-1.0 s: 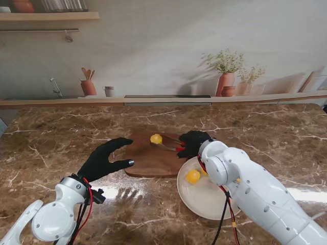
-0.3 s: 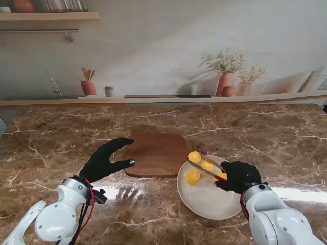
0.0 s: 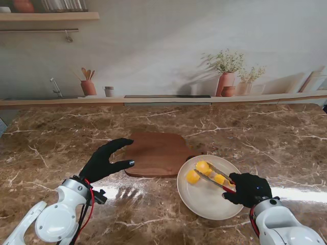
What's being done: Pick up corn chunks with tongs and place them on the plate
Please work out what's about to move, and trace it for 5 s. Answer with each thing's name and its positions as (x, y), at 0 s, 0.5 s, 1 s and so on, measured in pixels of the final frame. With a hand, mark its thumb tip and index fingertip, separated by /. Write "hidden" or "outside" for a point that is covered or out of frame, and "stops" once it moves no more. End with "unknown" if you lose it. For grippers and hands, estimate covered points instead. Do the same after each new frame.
metal tongs with red handles: (227, 184) (228, 188) (230, 176) (234, 150) (235, 143) stops
right black-gloved robot hand: (223, 195)/(230, 176) (225, 200)/(232, 179) (227, 188)/(234, 168) (231, 160)/(238, 144) (233, 152)/(239, 136) (233, 152)/(238, 136) (234, 151)/(239, 135) (233, 149)/(241, 134) (233, 146)/(242, 130) (215, 148)/(221, 126) (194, 163)/(195, 137)

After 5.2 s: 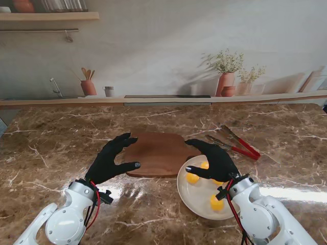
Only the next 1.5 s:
robot's right hand: (188, 153) (183, 151) stops

